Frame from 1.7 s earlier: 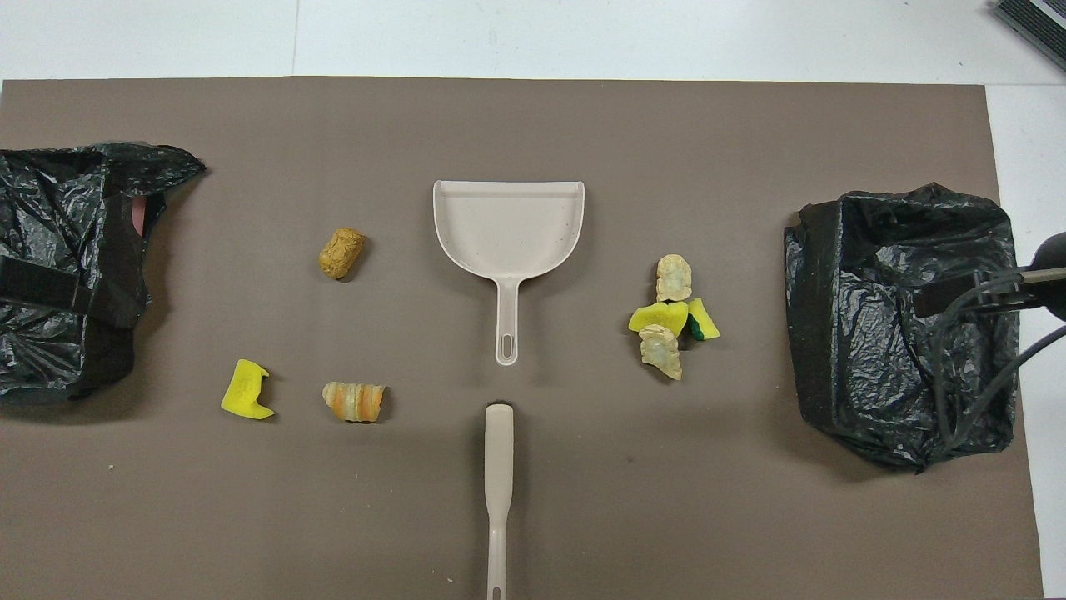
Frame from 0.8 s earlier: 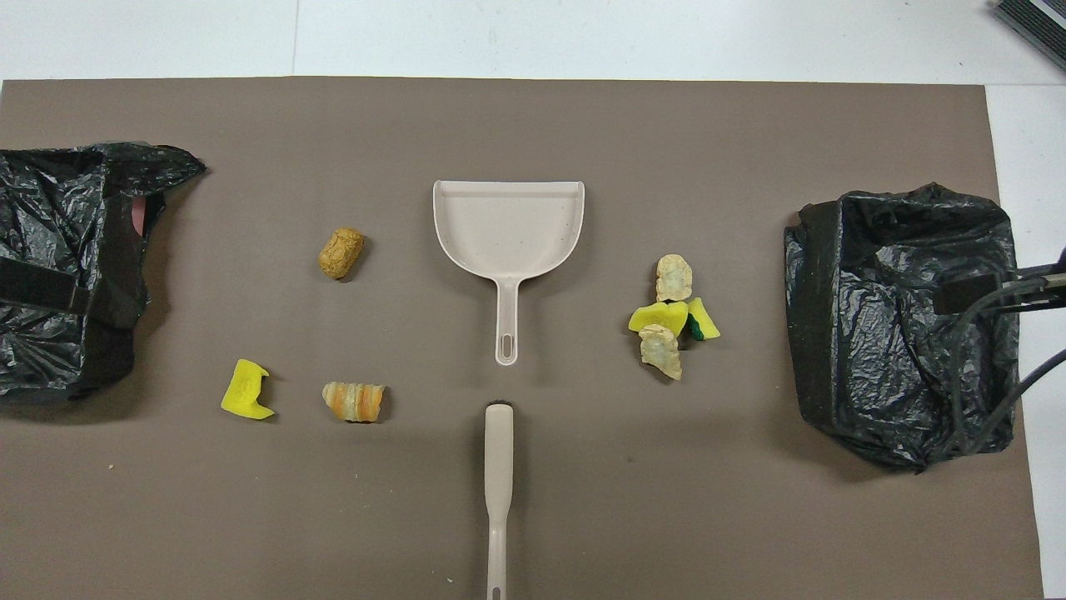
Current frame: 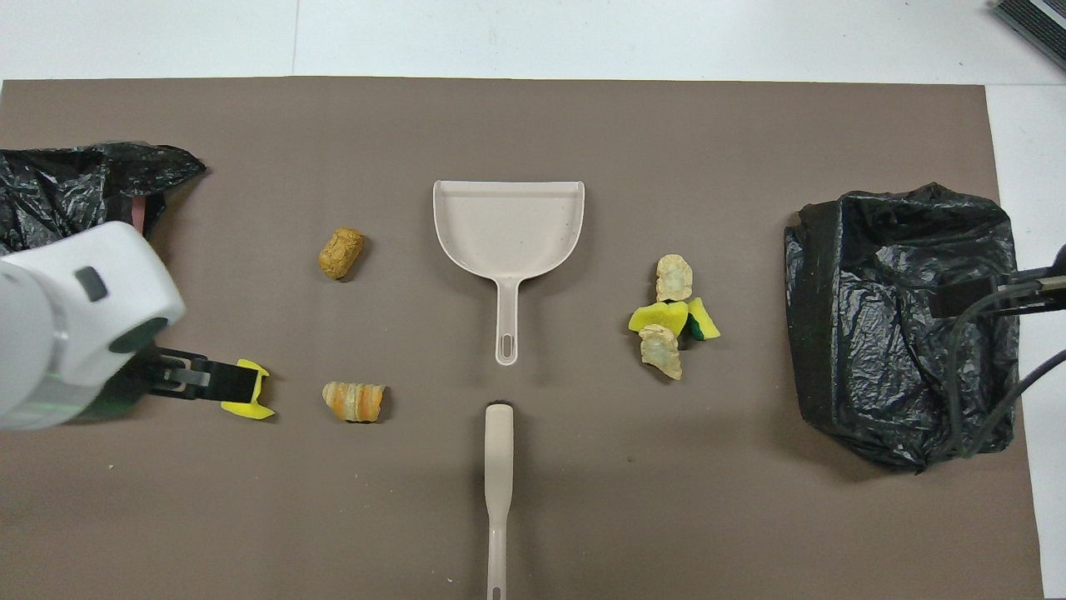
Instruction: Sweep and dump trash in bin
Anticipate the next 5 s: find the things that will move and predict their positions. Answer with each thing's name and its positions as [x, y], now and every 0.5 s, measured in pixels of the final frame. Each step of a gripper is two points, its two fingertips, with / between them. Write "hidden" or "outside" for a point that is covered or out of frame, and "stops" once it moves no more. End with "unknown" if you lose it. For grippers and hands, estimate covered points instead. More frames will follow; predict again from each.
beige hand brush: [498, 493] [498, 493] [498, 493] [498, 493] [498, 493] [488, 479] [422, 399] [310, 255] [298, 199] [301, 222] [299, 286]
brown bread roll: [341, 253] [341, 253] [341, 253] [341, 253] [341, 253] [341, 253] [341, 253] [341, 253] [341, 253] [341, 261] [331, 314]
robot's left gripper: [244, 383]/[148, 368] [421, 446]/[341, 432] [499, 516]/[430, 502] [518, 562]/[455, 551] [501, 560]/[476, 556] [474, 522]/[456, 519] [345, 383]/[327, 377] [266, 271]/[251, 259] [251, 229]/[240, 215] [249, 245]/[244, 229] [235, 308]/[233, 291]
robot's right gripper: [1022, 297]/[933, 305] [1020, 300]/[932, 309] [1019, 305]/[931, 313] [1018, 309]/[931, 317] [1018, 310]/[930, 318] [1011, 309]/[924, 318] [892, 314]/[806, 324] [664, 312]/[588, 307] [555, 295]/[489, 292] [541, 313]/[478, 315] [532, 319]/[484, 322]

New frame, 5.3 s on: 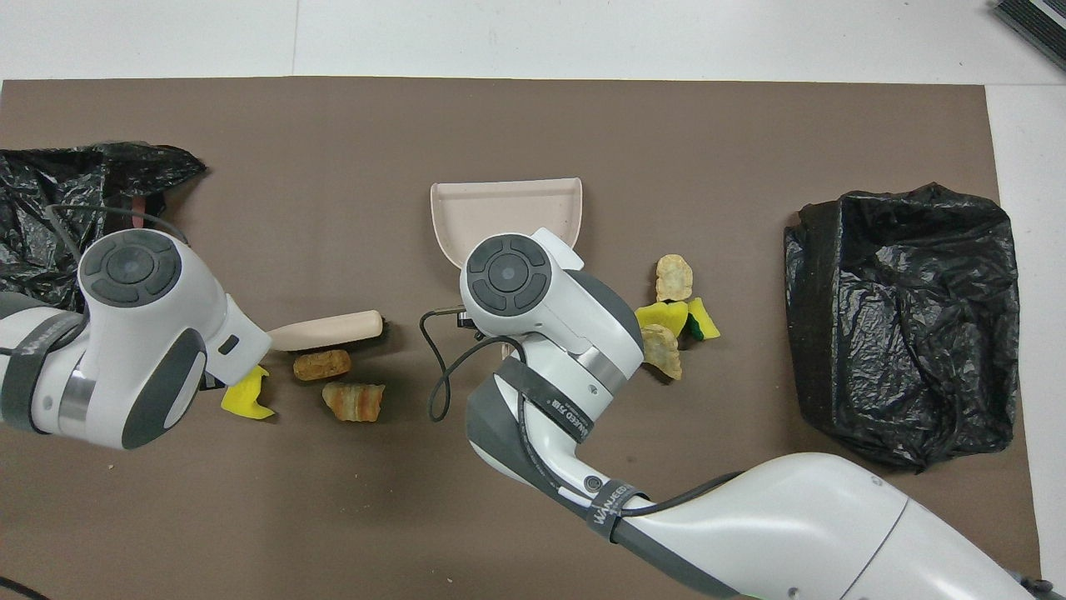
beige dustpan: [508, 243] [510, 260] [493, 327] [494, 363] [481, 389] [471, 398] [468, 400] [476, 398] [489, 387] [643, 330] [794, 278]
beige hand brush: [290, 337] [258, 349] [178, 368] [158, 403] [199, 425] [288, 421] [368, 426] [390, 417] [375, 410] [431, 469] [485, 526]
brown bread roll: [322, 363] [322, 363] [322, 363] [322, 363] [322, 363] [369, 354] [428, 348] [468, 343] [491, 331] [639, 274] [785, 220]
curved yellow-green sponge piece: [247, 390] [247, 390] [247, 390] [247, 390] [252, 389] [324, 377] [403, 384] [457, 392] [486, 383] [636, 330] [784, 279]
striped croissant piece: [353, 402] [353, 402] [353, 402] [353, 402] [353, 402] [377, 399] [419, 420] [451, 438] [469, 432] [618, 382] [766, 334]
robot's left gripper: [224, 353]/[222, 336] [188, 378]/[178, 362] [151, 421]/[131, 416] [168, 481]/[146, 484] [226, 485]/[206, 487] [296, 473]/[277, 473] [396, 490]/[378, 487] [412, 482]/[393, 479] [380, 472]/[360, 471] [418, 504]/[398, 504] outside
robot's right gripper: [519, 320]/[497, 321] [542, 316]/[521, 322] [588, 357]/[574, 377] [594, 391]/[588, 414] [570, 402]/[566, 424] [558, 408]/[554, 430] [559, 408]/[554, 429] [564, 408]/[559, 429] [573, 399]/[568, 420] [719, 334]/[710, 357] [943, 309]/[937, 334]

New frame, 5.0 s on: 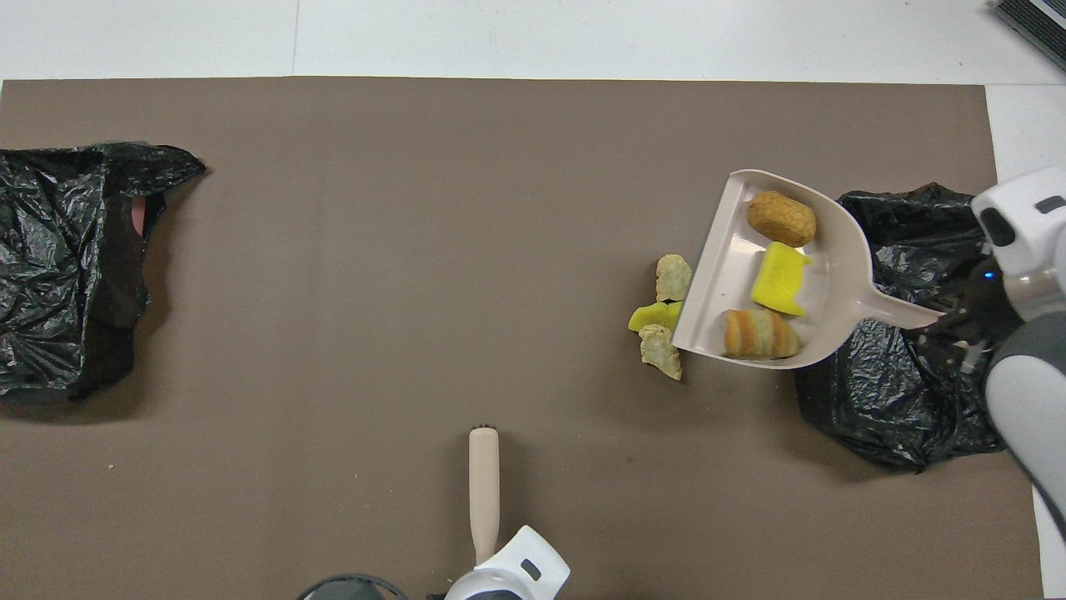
beige dustpan: [789, 277] [907, 303] [966, 332] [981, 354] [1000, 369] [1026, 377] [1018, 378] [878, 357] [721, 317] [611, 286] [512, 260]
beige hand brush: [485, 525] [490, 542] [493, 550] stops
brown bread roll: [781, 218] [883, 246] [926, 277] [911, 297] [886, 306] [882, 311] [884, 312] hidden hidden hidden [884, 312]
curved yellow-green sponge piece: [779, 278] [894, 303] [943, 328] [936, 344] [924, 350] [907, 358] [892, 355] hidden hidden hidden [889, 353]
striped croissant piece: [761, 333] [874, 356] [926, 380] [919, 393] [902, 395] [904, 397] [908, 397] [908, 397] hidden hidden [908, 397]
robot's left gripper: [500, 598]/outside outside outside outside [511, 548]/[444, 546] [382, 380]/[308, 377] [247, 277]/[158, 270] [133, 285]/[30, 272] [107, 311]/[4, 296] [99, 319]/outside [108, 318]/[4, 302]
robot's right gripper: [935, 309]/[929, 333] outside outside outside outside outside outside [1028, 375]/[1022, 405] [800, 410]/[776, 426] [594, 378]/[570, 379] [502, 335]/[481, 334]

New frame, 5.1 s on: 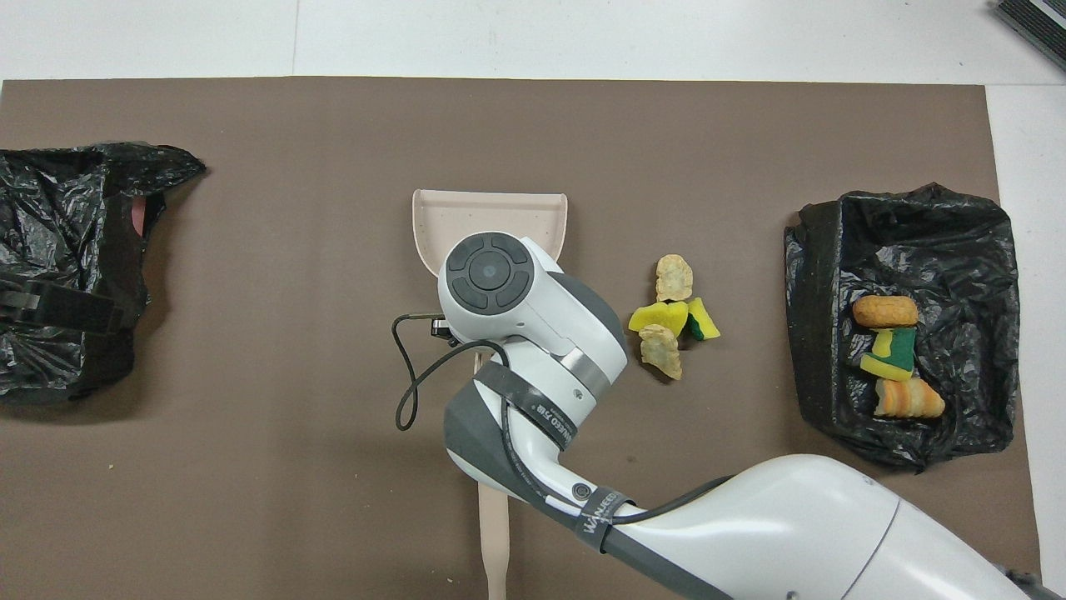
beige dustpan: [488, 253] [480, 253] [480, 253] [480, 253] [480, 253] [480, 253] [480, 253] [480, 253] [479, 253] [475, 242] [466, 257]
beige hand brush: [495, 550] [495, 550] [495, 550] [495, 550] [495, 550] [495, 550] [495, 551] [497, 552] [539, 531] [642, 470] [716, 376]
robot's left gripper: [108, 318]/[3, 301] [99, 316]/outside [95, 316]/outside [95, 316]/outside [108, 311]/[4, 295] [318, 292]/[231, 276] [455, 304]/[384, 298] [507, 325]/[444, 321] [499, 332]/[452, 329] [466, 315]/[446, 311] [403, 315]/[388, 300]
robot's right gripper: [494, 336]/[474, 335] [489, 330]/[462, 329] [507, 342]/[444, 343] [524, 453]/[449, 458] [538, 569]/[466, 583] [532, 585]/outside [528, 595]/outside outside [556, 590]/[537, 595] [659, 525]/[640, 529] [749, 397]/[730, 402]

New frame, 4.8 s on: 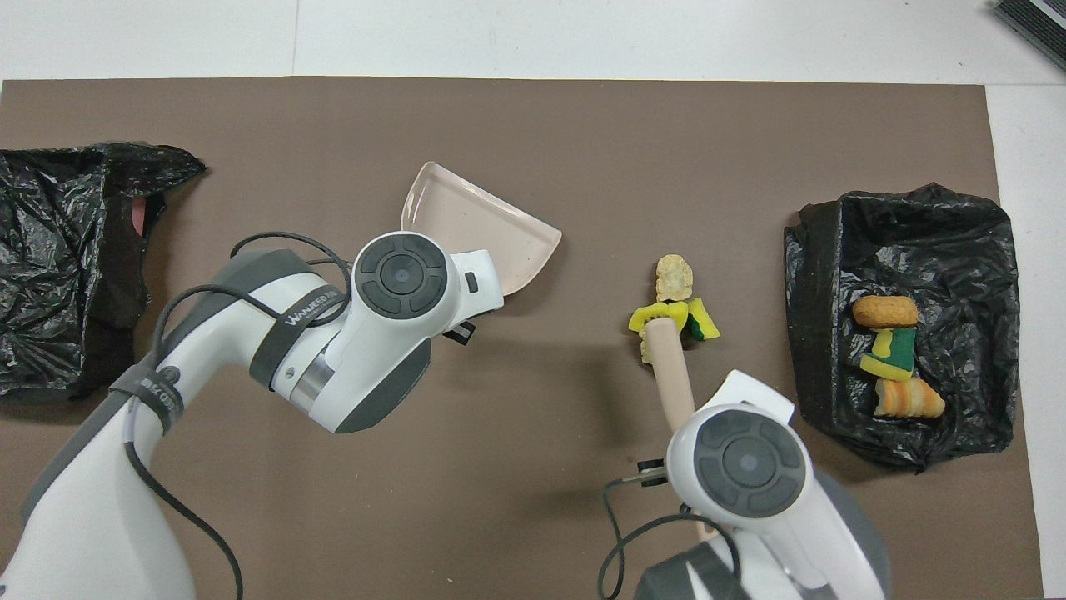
beige dustpan: [466, 243] [465, 271] [481, 304] [504, 330] [503, 338] [489, 334] [470, 327] [382, 311] [210, 297] [50, 278] [0, 314]
beige hand brush: [681, 415] [755, 333] [743, 340] [683, 361] [597, 389] [550, 395] [581, 392] [560, 436] [525, 482] [515, 495] [517, 493]
pale rounded bread piece: [673, 278] [673, 278] [673, 278] [636, 284] [563, 297] [524, 297] [502, 295] [420, 278] [250, 259] [67, 238] hidden
pale tapered bread piece: [660, 350] [660, 350] [660, 350] [640, 364] [557, 391] [495, 383] [462, 367] [370, 352] [203, 343] hidden hidden
yellow sponge wedge: [660, 315] [660, 315] [660, 315] [619, 326] [524, 339] [479, 334] [456, 318] [369, 299] [198, 286] hidden hidden
small yellow-green sponge piece: [701, 320] [701, 320] [701, 320] [655, 331] [562, 352] [511, 351] [487, 339] [402, 325] [235, 313] [63, 296] hidden
robot's left gripper: [432, 318]/[414, 307] [390, 313]/[381, 295] [393, 326]/[389, 305] [419, 350]/[417, 330] [413, 358]/[411, 338] [404, 355]/[401, 335] [384, 342]/[382, 322] [298, 317]/[298, 295] [83, 315]/[82, 291] outside outside
robot's right gripper: [700, 458]/[681, 462] [776, 368]/[758, 373] [762, 373]/[745, 378] [702, 395]/[685, 397] [602, 431]/[586, 434] [546, 437]/[529, 439] [619, 432]/[601, 439] [594, 478]/[575, 480] [521, 541]/[503, 543] [527, 542]/[510, 543] [537, 534]/[502, 537]

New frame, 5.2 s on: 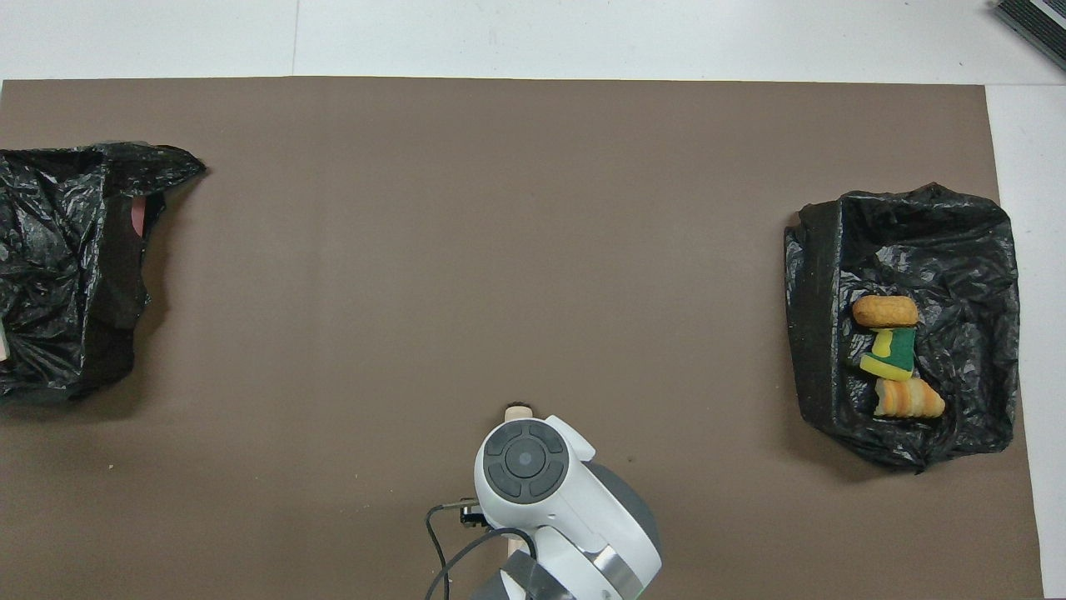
beige dustpan: [0, 342] hidden hidden hidden [44, 263] [183, 224] [351, 214] [465, 220] [510, 231] [526, 246] [526, 247]
pale rounded bread piece: hidden [15, 258] [57, 270] [58, 270] [58, 270] [58, 270] hidden [58, 270] stops
yellow sponge wedge: hidden [0, 325] [36, 307] [37, 307] [37, 307] [37, 307] hidden [37, 307] stops
small yellow-green sponge piece: hidden [10, 302] [57, 313] [58, 313] [58, 313] [58, 313] hidden [58, 313] stops
robot's left gripper: outside outside outside outside outside [85, 282]/[67, 260] [326, 291]/[304, 280] [464, 298]/[442, 296] [516, 307]/[495, 305] [525, 320]/[497, 317] [498, 293]/[434, 289]
robot's right gripper: [547, 509]/[492, 514] [645, 355]/[578, 355] [823, 259]/[750, 266] [996, 290]/[908, 293] [1010, 297]/[921, 300] [1060, 300]/[966, 303] [1056, 300]/[962, 303] stops

